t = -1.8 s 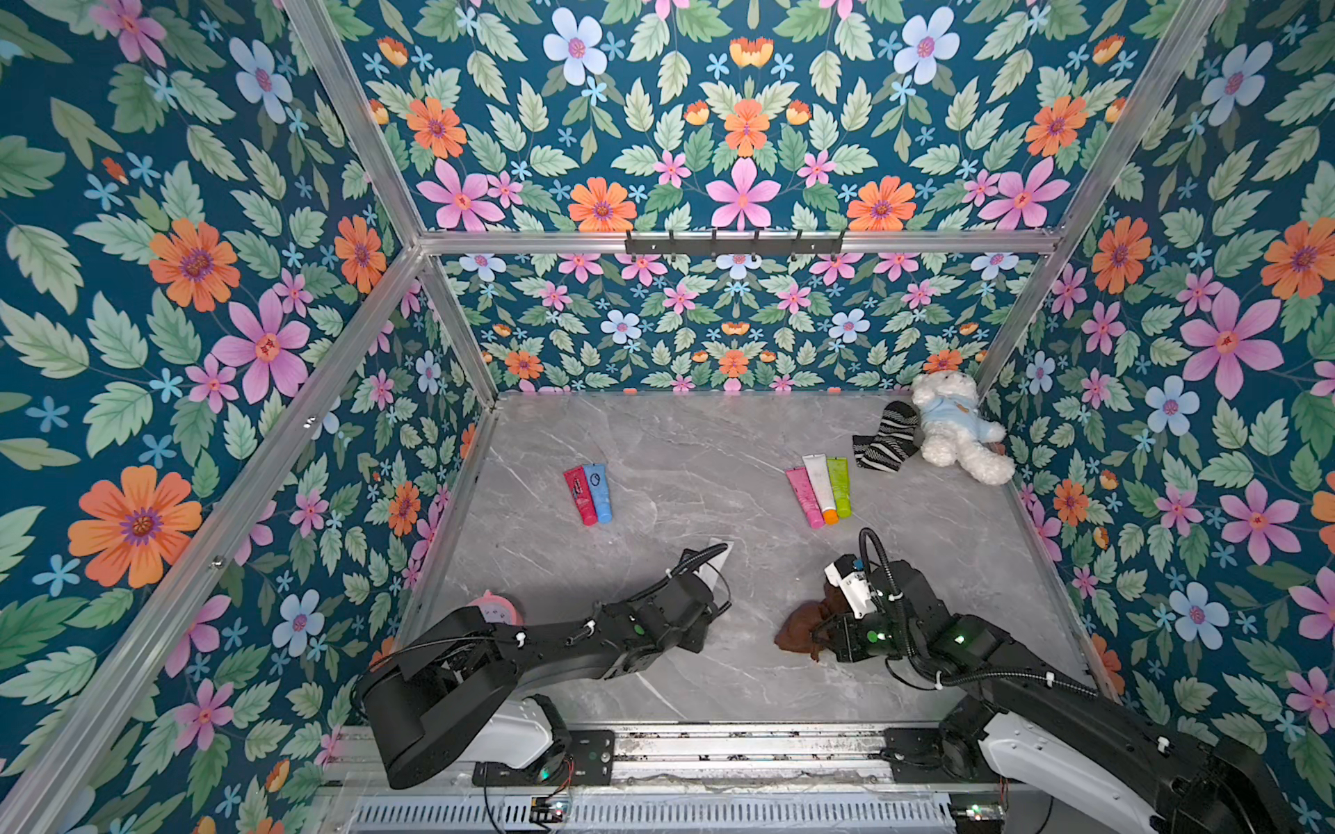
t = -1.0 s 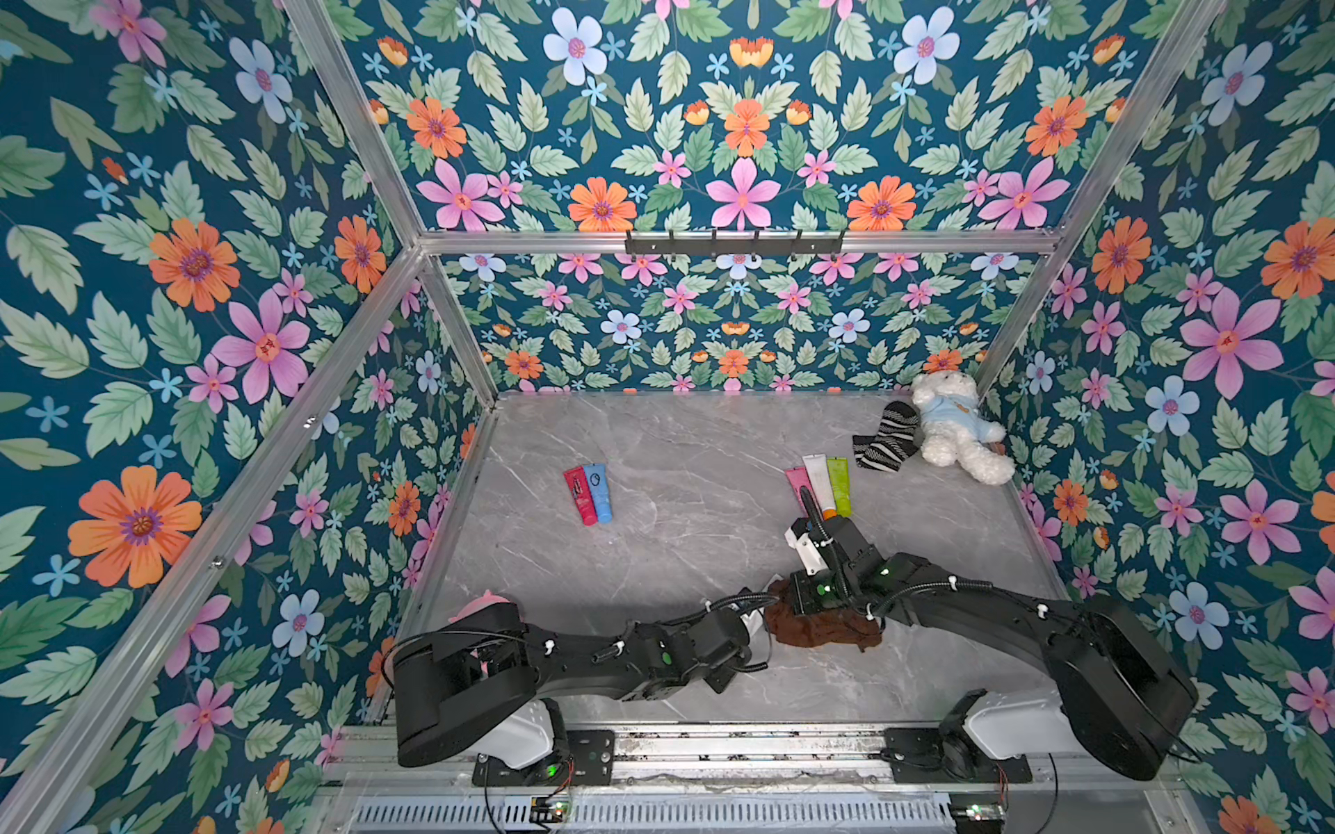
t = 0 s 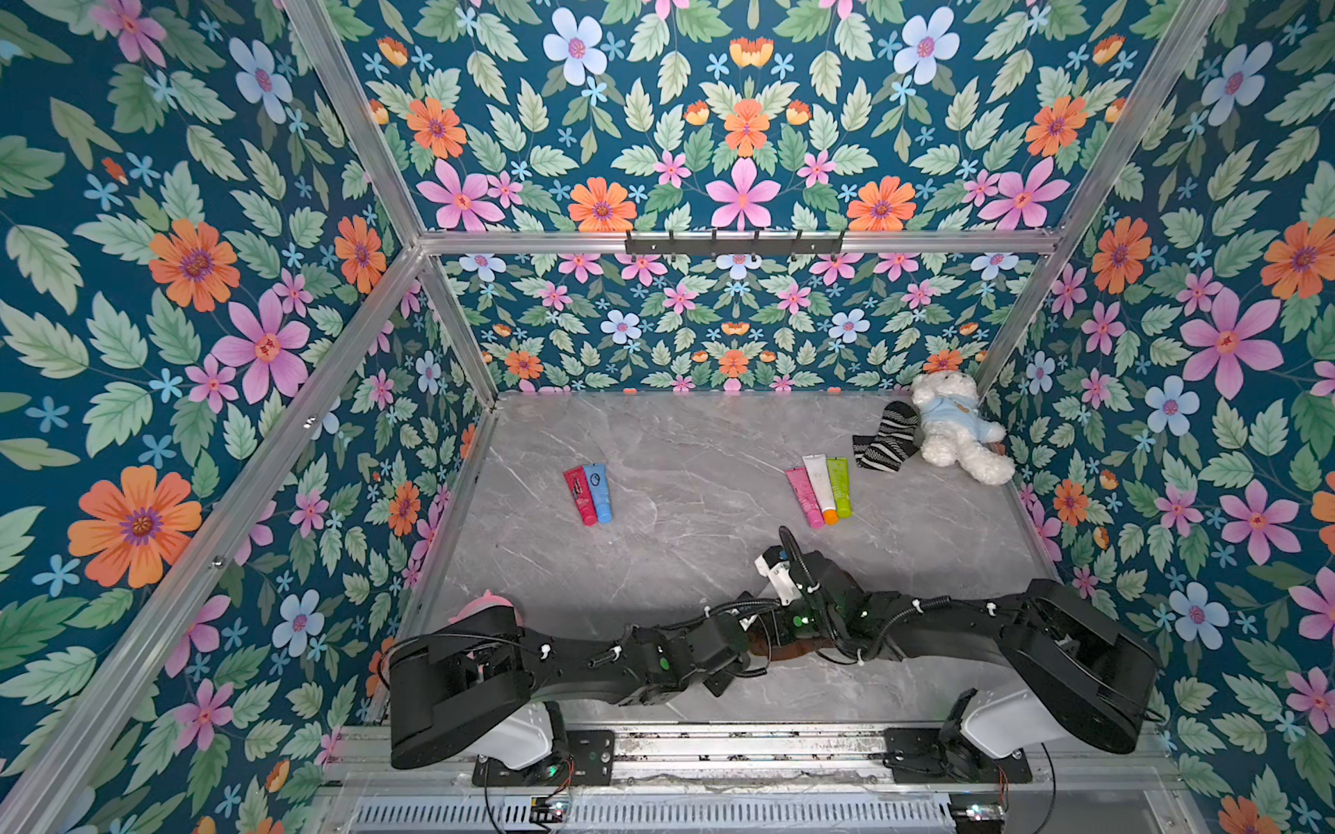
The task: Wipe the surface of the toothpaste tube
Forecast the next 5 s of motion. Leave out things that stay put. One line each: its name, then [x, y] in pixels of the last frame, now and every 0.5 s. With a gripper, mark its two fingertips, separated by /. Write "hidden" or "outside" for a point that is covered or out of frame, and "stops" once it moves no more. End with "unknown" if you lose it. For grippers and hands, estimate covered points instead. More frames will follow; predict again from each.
brown cloth: [795, 628] [807, 617] [810, 615] [808, 623] [800, 629] [806, 623] [801, 623] [814, 619] [811, 619] [811, 619] [823, 621]
robot's right gripper: [752, 622]/[752, 622] [764, 596]/[764, 596] [752, 622]/[752, 622] [783, 596]/[783, 596] [775, 636]/[775, 636] [790, 605]/[790, 605] [765, 621]/[765, 621] [781, 608]/[781, 608] [761, 608]/[761, 608] [767, 609]/[767, 609] [753, 607]/[754, 607]

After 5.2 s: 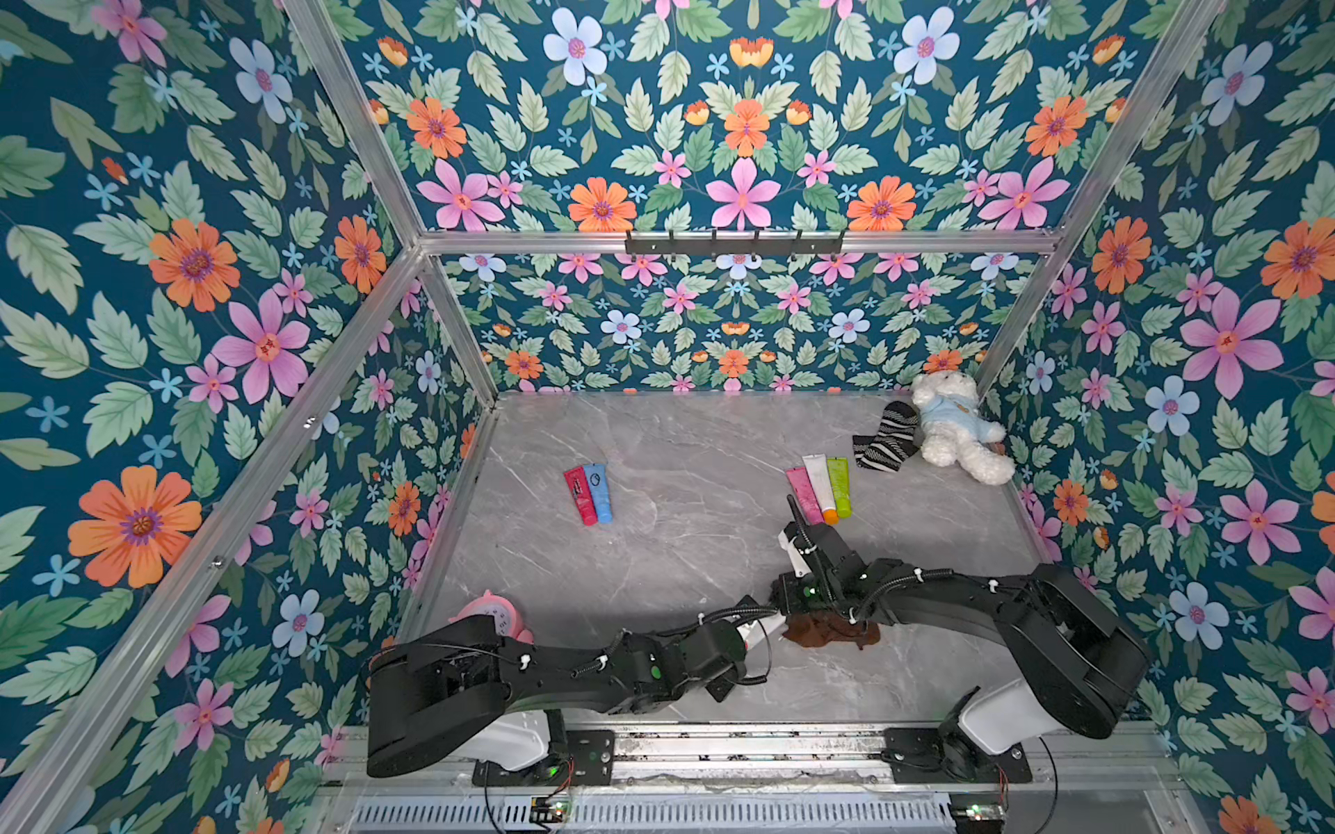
white toothpaste tube with pink cap: [757, 632] [759, 625] [761, 613] [759, 617] [759, 619] [753, 569] [753, 502] [777, 511] [782, 506] stops
robot's left gripper: [733, 642]/[741, 651] [732, 640]/[741, 649] [731, 640]/[739, 649] [732, 640]/[740, 649] [729, 639]/[738, 648] [736, 601]/[747, 607] [745, 530]/[756, 530] [772, 529]/[782, 528] [774, 522]/[794, 520] [765, 500]/[784, 498] [782, 505]/[800, 503]
robot's right gripper: [779, 595]/[779, 595] [763, 620]/[763, 620] [797, 601]/[797, 601] [764, 611]/[764, 611] [776, 605]/[776, 605] [817, 613]/[817, 613] [825, 627]/[825, 627] stops

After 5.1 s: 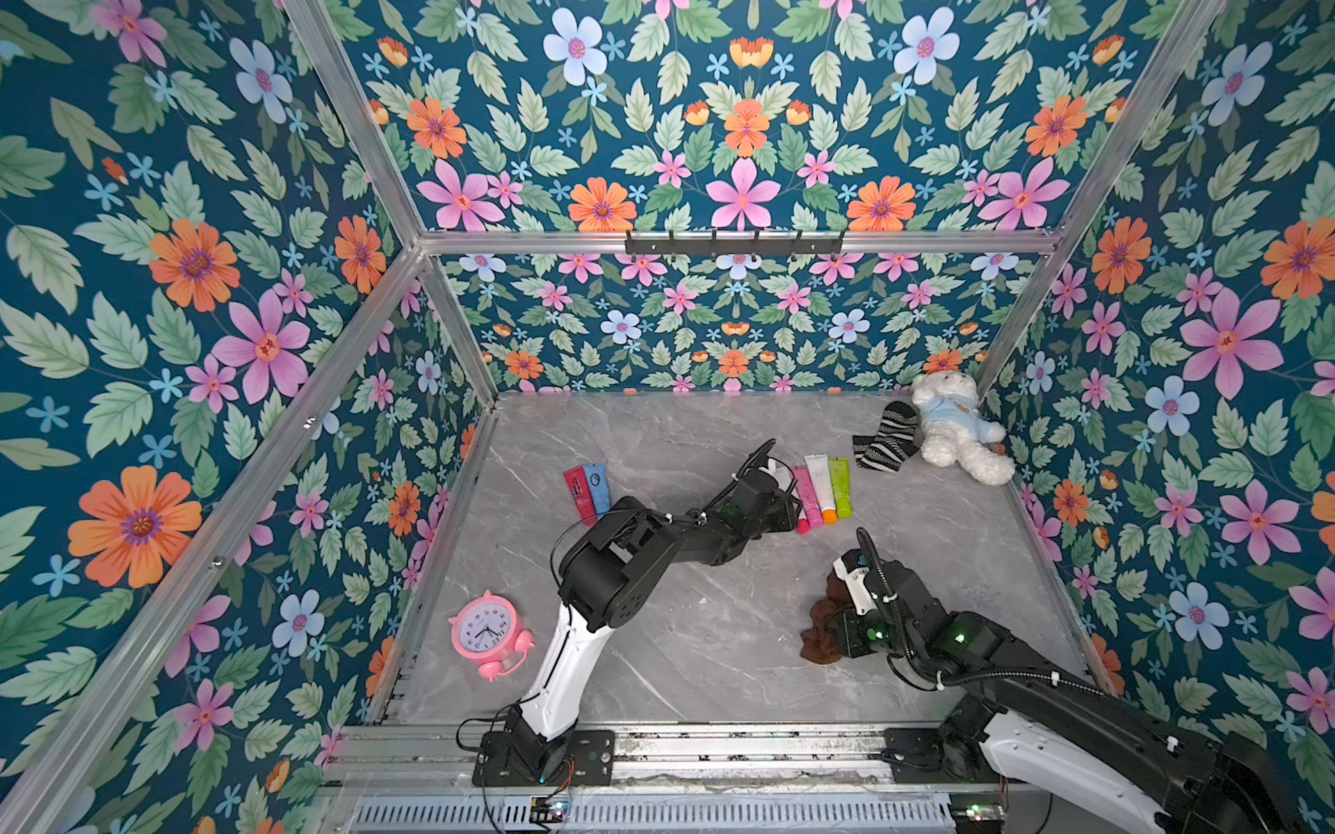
blue toothpaste tube: [599, 492] [599, 492] [599, 492] hidden hidden hidden hidden [729, 565] [746, 594] [762, 624] [763, 630]
robot's left gripper: [782, 503]/[799, 502] [768, 505]/[791, 503] [645, 477]/[682, 472] [580, 504]/[607, 497] [597, 506]/[616, 501] [604, 507]/[616, 504] [650, 522]/[656, 521] [718, 612]/[725, 615] [724, 648]/[747, 667] [738, 648]/[748, 657] [739, 644]/[749, 653]
robot's right gripper: [825, 623]/[825, 623] [825, 623]/[825, 623] [823, 625]/[823, 625] [822, 626]/[822, 626] [822, 627]/[822, 627] [822, 628]/[822, 628] [823, 624]/[823, 624] [826, 618]/[826, 618] [810, 599]/[811, 599] [791, 602]/[791, 602] [763, 615]/[763, 615]

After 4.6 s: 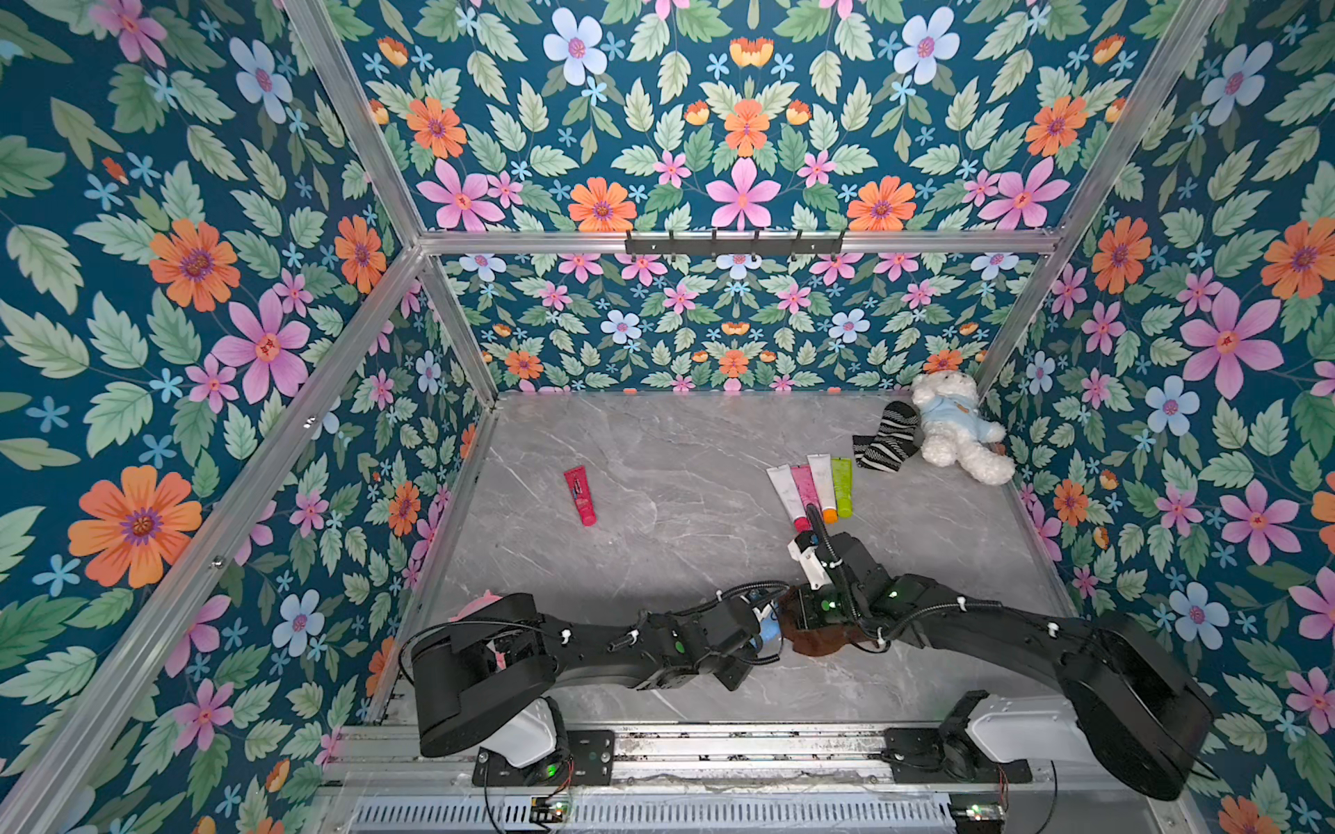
robot's right gripper: [784, 606]/[784, 606] [761, 616]/[761, 616] [778, 602]/[778, 601] [764, 620]/[764, 620] [779, 616]/[779, 616] [759, 614]/[759, 614] [750, 605]/[750, 605] [781, 601]/[782, 601] [749, 611]/[750, 611] [765, 600]/[765, 600] [752, 607]/[752, 607]

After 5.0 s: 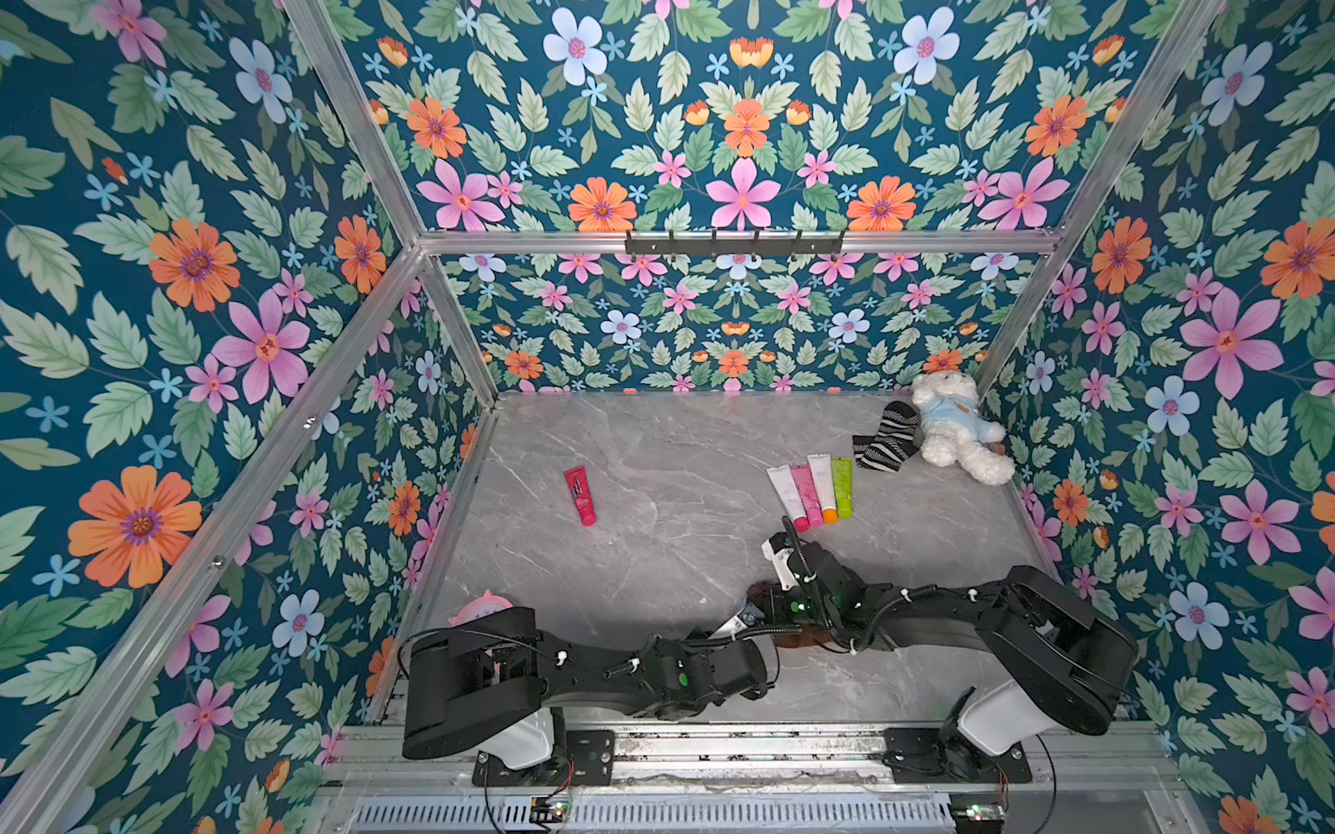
robot's left gripper: [717, 642]/[727, 652] [718, 643]/[728, 653] [722, 646]/[732, 656] [723, 647]/[733, 658] [723, 645]/[733, 656] [725, 646]/[735, 657] [720, 642]/[730, 653] [712, 624]/[724, 631] [728, 603]/[753, 613] stops
robot's right gripper: [752, 607]/[752, 607] [747, 623]/[747, 623] [748, 609]/[748, 609] [752, 620]/[752, 620] [768, 602]/[768, 602] [765, 620]/[766, 620] [769, 610]/[769, 610] [813, 611]/[814, 611] [827, 623]/[827, 623] stops

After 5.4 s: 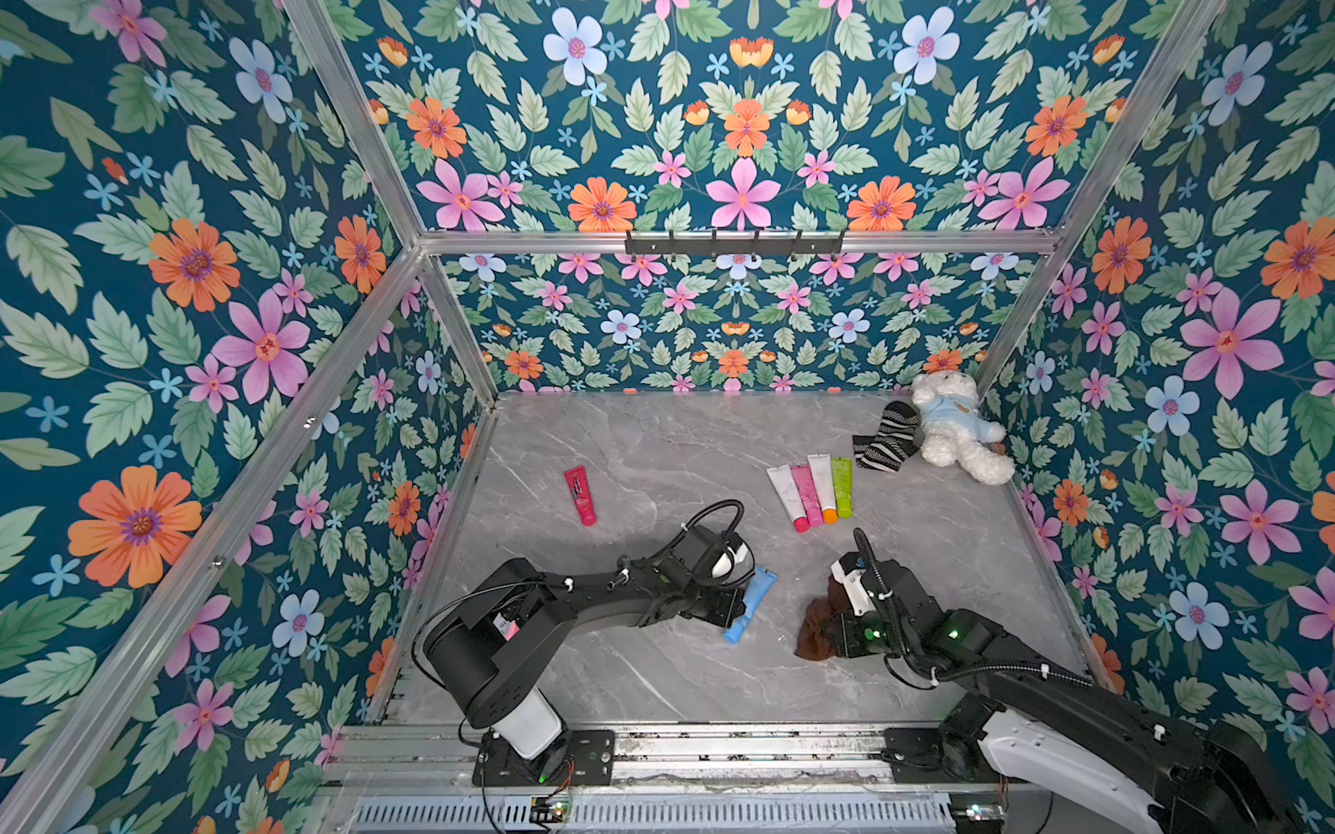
blue toothpaste tube: [749, 605] [732, 589] [715, 574] [704, 566] [700, 569] [696, 572] [701, 572] [731, 579] [743, 581] [740, 588] [748, 599]
robot's left gripper: [742, 610]/[742, 610] [687, 577]/[688, 577] [670, 571]/[670, 571] [681, 579]/[694, 587] [692, 576]/[707, 583] [650, 593]/[681, 600] [666, 598]/[685, 604] [701, 598]/[706, 600] [729, 627]/[745, 642] [706, 595]/[727, 610] [710, 610]/[721, 618]
robot's right gripper: [821, 629]/[821, 629] [820, 630]/[821, 630] [820, 630]/[820, 630] [820, 630]/[820, 630] [820, 631]/[820, 631] [818, 629]/[818, 629] [817, 630]/[817, 630] [817, 623]/[817, 623] [799, 594]/[799, 594] [799, 588]/[799, 588] [802, 581]/[802, 581]

